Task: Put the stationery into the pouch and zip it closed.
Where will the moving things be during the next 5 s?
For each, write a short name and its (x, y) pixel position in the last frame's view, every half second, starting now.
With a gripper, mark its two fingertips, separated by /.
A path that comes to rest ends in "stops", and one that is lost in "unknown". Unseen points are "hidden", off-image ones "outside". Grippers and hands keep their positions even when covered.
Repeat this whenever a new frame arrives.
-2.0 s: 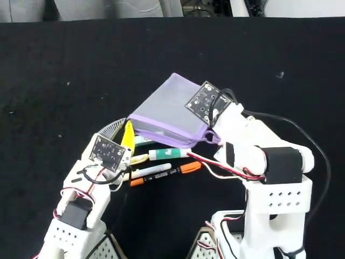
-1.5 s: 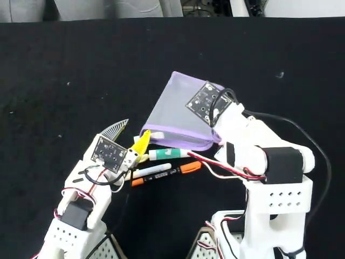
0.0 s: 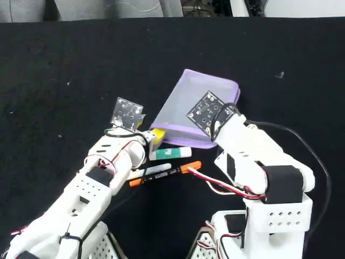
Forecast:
purple mesh zipper pouch: (196, 110) (180, 101) (164, 92) (117, 88) (59, 87) (44, 90) (34, 88) (33, 85) (46, 81) (82, 74) (111, 75)
left gripper: (146, 114)/(165, 130) (137, 104)/(150, 115) (128, 94)/(135, 99) (83, 89)/(86, 93) (23, 91)/(26, 94) (11, 98)/(13, 101) (5, 97)/(8, 101) (4, 96)/(7, 99) (16, 90)/(18, 93) (49, 77)/(52, 80) (77, 74)/(81, 76)
right gripper: (212, 136)/(232, 114) (213, 136)/(233, 113) (214, 135)/(235, 113) (205, 138)/(226, 115) (187, 141)/(205, 120) (157, 142)/(171, 121) (142, 147)/(153, 126) (141, 142)/(149, 128) (148, 119)/(154, 112) (169, 74)/(177, 69) (186, 36)/(197, 33)

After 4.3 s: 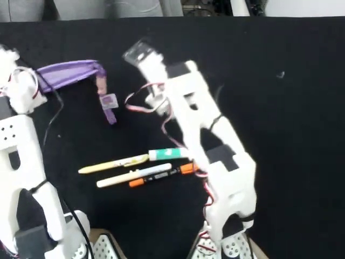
purple mesh zipper pouch: (65, 76) (107, 73) (118, 78) (132, 87) (136, 91) (132, 91) (131, 90) (130, 88) stops
green and white eraser: hidden hidden (198, 9) (203, 15) (195, 29) (171, 40) (147, 50) (140, 59) (137, 66) (149, 78) (146, 75)
left gripper: (32, 80)/(36, 83) (73, 73)/(77, 75) (83, 75)/(87, 77) (98, 81)/(101, 84) (102, 85)/(105, 87) (97, 84)/(101, 86) (96, 83)/(100, 86) (95, 82)/(98, 84) stops
right gripper: (160, 94)/(167, 88) (184, 44)/(193, 40) (190, 25)/(203, 22) (197, 22)/(211, 20) (187, 35)/(202, 32) (162, 42)/(178, 39) (138, 50)/(154, 44) (130, 57)/(146, 51) (125, 61)/(144, 53) (128, 67)/(160, 50) (126, 67)/(153, 51)

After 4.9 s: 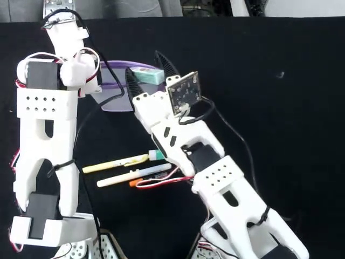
purple mesh zipper pouch: (130, 86) (129, 87) (128, 87) (128, 87) (127, 87) (126, 88) (125, 88) (123, 87) (121, 86) (100, 77) (81, 73)
green and white eraser: (147, 76) (140, 73) (133, 71) (131, 66) (129, 63) (126, 67) (124, 76) (121, 89) (118, 102) (106, 98) (92, 93)
left gripper: (94, 81)/(98, 83) (94, 81)/(97, 83) (93, 80)/(96, 83) (92, 80)/(95, 83) (92, 80)/(95, 83) (91, 81)/(94, 83) (89, 81)/(93, 83) (87, 80)/(91, 82) (86, 79)/(89, 82) (60, 76)/(64, 78) (41, 75)/(44, 77)
right gripper: (127, 67)/(156, 51) (121, 64)/(140, 53) (115, 61)/(125, 55) (115, 63)/(126, 56) (114, 64)/(126, 57) (112, 69)/(124, 60) (116, 75)/(129, 65) (126, 80)/(142, 68) (135, 86)/(155, 72) (135, 126)/(152, 108) (129, 160)/(140, 141)

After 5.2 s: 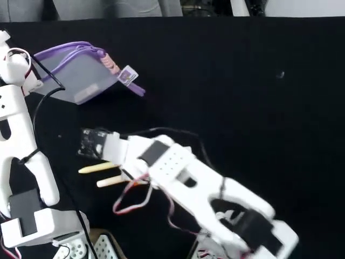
purple mesh zipper pouch: (75, 72) (75, 72) (75, 72) (75, 72) (81, 73) (90, 73) (91, 79) (87, 80) (91, 77) (109, 79) (108, 78)
green and white eraser: (86, 93) (86, 93) (86, 93) (86, 93) (88, 93) (86, 95) (81, 99) (78, 99) (80, 96) (98, 98) (103, 99)
yellow pen: (114, 164) (115, 161) (116, 158) (128, 144) (143, 98) (154, 71) (167, 79) (177, 91) (177, 83) (170, 66) (212, 109)
green and white glue stick: hidden hidden (170, 154) (178, 150) (183, 141) (181, 140) stops
orange and black marker: (165, 174) (165, 174) (165, 174) (165, 174) (165, 174) (165, 174) (165, 174) (165, 174) (165, 174) (165, 174) (170, 197)
left gripper: (36, 75)/(39, 77) (36, 75)/(39, 77) (36, 75)/(39, 77) (36, 75)/(39, 77) (43, 74)/(46, 76) (55, 73)/(59, 75) (57, 73)/(60, 75) (54, 73)/(57, 75) (58, 71)/(61, 73) (76, 73)/(79, 75) (74, 71)/(77, 73)
right gripper: (125, 170)/(135, 151) (125, 166)/(131, 152) (125, 161)/(128, 152) (131, 147)/(134, 141) (150, 106)/(154, 101) (162, 80)/(166, 76) (178, 88)/(181, 83) (187, 99)/(190, 95) (183, 91)/(187, 86) (167, 42)/(172, 39) (169, 44)/(178, 39)

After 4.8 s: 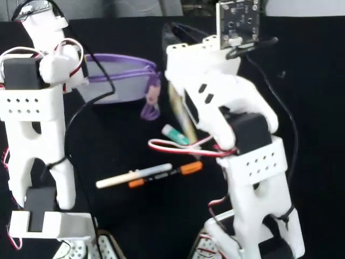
purple mesh zipper pouch: (115, 78) (98, 78) (91, 75) (91, 75) (91, 75) (94, 76) (99, 78) (104, 79) stops
green and white eraser: (105, 97) (100, 103) (98, 101) (98, 101) (98, 101) (98, 102) stops
yellow pen: (183, 116) (256, 98) hidden hidden hidden (268, 73) (257, 53) (233, 45) (192, 52) (157, 51) (143, 41)
orange and black marker: (165, 174) (176, 233) stops
left gripper: (81, 73)/(85, 75) (63, 67)/(66, 70) (50, 66)/(53, 68) (50, 66)/(53, 68) (51, 65)/(54, 68) (56, 63)/(59, 66) (65, 65)/(68, 67) (72, 66)/(75, 69) stops
right gripper: (166, 25)/(171, 23) (175, 71)/(188, 62) (233, 81)/(256, 77) (241, 81)/(259, 77) (247, 79)/(255, 76) (256, 61)/(262, 59) (252, 31)/(258, 30) (228, 13)/(239, 11) (182, 19)/(195, 16) (144, 25)/(158, 21) (134, 18)/(148, 13)

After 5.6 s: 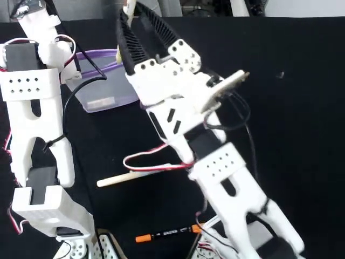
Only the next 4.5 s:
purple mesh zipper pouch: (105, 80) (105, 80) (105, 80) (105, 80) (104, 79) (99, 78) (89, 75) (86, 74) (81, 73) (74, 70)
green and white eraser: (101, 103) (101, 103) (101, 103) (101, 103) (101, 103) (100, 102) (98, 100) (96, 99) (94, 97) (89, 93)
yellow pen: (126, 30) (128, 36) (131, 43) (125, 58) (112, 79) (105, 91) (101, 89) (98, 87) (95, 86) (88, 82)
left gripper: (73, 67)/(77, 70) (73, 67)/(77, 70) (73, 67)/(77, 70) (73, 67)/(76, 69) (72, 67)/(75, 69) (65, 66)/(68, 69) (49, 66)/(53, 68) (44, 66)/(48, 68) (38, 65)/(42, 68) (31, 65)/(34, 67)
right gripper: (122, 10)/(135, 3) (117, 17)/(141, 5) (111, 24)/(147, 7) (115, 26)/(158, 6) (124, 24)/(172, 2) (142, 19)/(194, 0) (155, 62)/(199, 39) (152, 150)/(178, 119) (149, 223)/(158, 182) (152, 243)/(155, 197)

